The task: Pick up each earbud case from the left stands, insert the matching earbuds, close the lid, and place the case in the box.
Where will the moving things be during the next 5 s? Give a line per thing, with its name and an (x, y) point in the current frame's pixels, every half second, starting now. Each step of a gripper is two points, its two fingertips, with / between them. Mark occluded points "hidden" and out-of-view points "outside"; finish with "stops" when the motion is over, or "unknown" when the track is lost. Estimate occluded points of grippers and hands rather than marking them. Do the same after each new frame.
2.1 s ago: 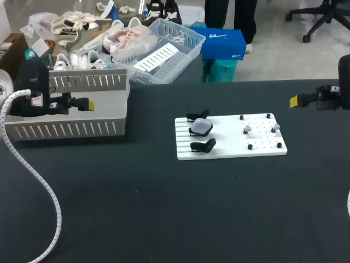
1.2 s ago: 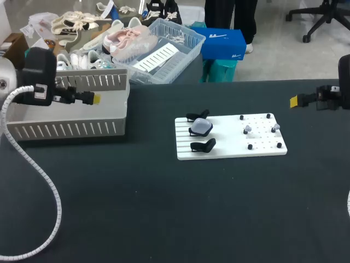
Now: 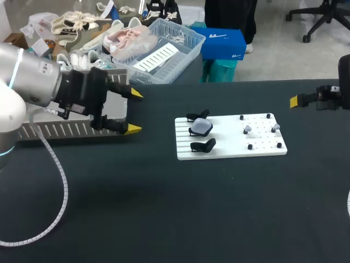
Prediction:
robot's left gripper: (142, 100)/(140, 129) (163, 104)/(164, 127) (174, 109)/(179, 129) (182, 112)/(187, 133) (187, 115)/(193, 135) (189, 116)/(195, 133) (192, 121)/(196, 133) (193, 125)/(195, 134) (195, 125)/(197, 133) (197, 126)/(199, 132) (197, 125)/(199, 131)

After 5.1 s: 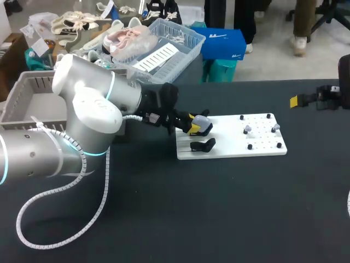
lavender earbud case: (201, 123) (199, 116) (203, 112) (209, 109) (215, 105) (217, 104) (217, 105) (216, 107) (216, 107) (217, 105) (220, 97)
robot's left gripper: (197, 124)/(198, 130) (196, 119)/(197, 124) (199, 111)/(201, 117) (207, 109)/(209, 115) (211, 106)/(214, 112) (213, 105)/(216, 112) (212, 104)/(215, 111) (211, 106)/(214, 113) (212, 106)/(215, 113) (214, 111)/(216, 118) (215, 98)/(217, 106)
robot's right gripper: (293, 104)/(317, 107) (293, 104)/(317, 107) (280, 107)/(304, 106) (250, 112)/(272, 107) (236, 115)/(256, 109) (227, 112)/(245, 106) (226, 111)/(244, 106) (226, 110)/(243, 105) (226, 108)/(243, 103) (229, 100)/(246, 93) (255, 111)/(275, 103)

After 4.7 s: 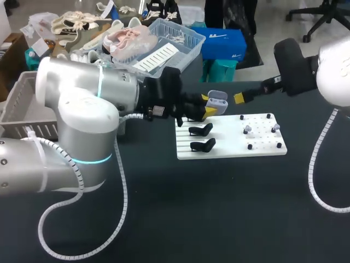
lavender earbud case: (217, 103) (223, 93) (226, 95) (228, 98) stops
robot's left gripper: (213, 105)/(215, 111) (219, 95)/(221, 102) (223, 94)/(224, 102) (226, 100)/(228, 108) stops
robot's right gripper: (237, 100)/(255, 93) (265, 118)/(285, 110) (274, 122)/(294, 114) (277, 128)/(298, 121) (278, 129)/(299, 123) (272, 129)/(294, 119) (269, 135)/(293, 123) (272, 129)/(294, 116) (273, 129)/(292, 117) (273, 130)/(291, 120) (272, 129)/(283, 123)

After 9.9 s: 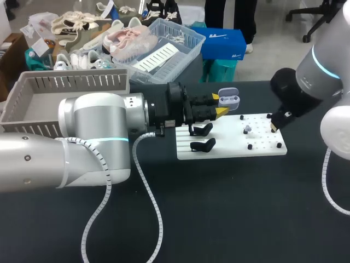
lavender earbud: hidden hidden hidden hidden hidden (267, 113) (251, 96) (238, 92) (234, 91) (234, 92) (234, 94)
robot's right gripper: (275, 128)/(279, 126) (276, 128)/(280, 126) (280, 131)/(284, 129) (285, 132)/(291, 132) (279, 133)/(285, 133) (267, 117)/(273, 118) (249, 99)/(256, 100) (236, 92)/(242, 93) (232, 93)/(238, 94) (233, 95)/(239, 96) (234, 95)/(240, 96)

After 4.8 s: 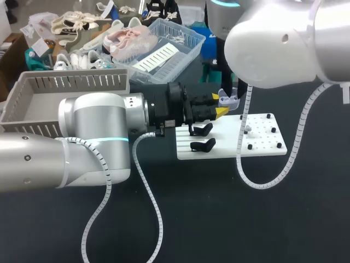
robot's right gripper: (234, 95)/(240, 96) (233, 96)/(239, 97) (233, 100)/(239, 101) (223, 98)/(245, 101) (228, 107)/(255, 105) (238, 127)/(273, 126) (252, 133)/(276, 134) (251, 133)/(268, 135) (249, 130)/(263, 133) (246, 127)/(259, 131) (245, 130)/(255, 134)

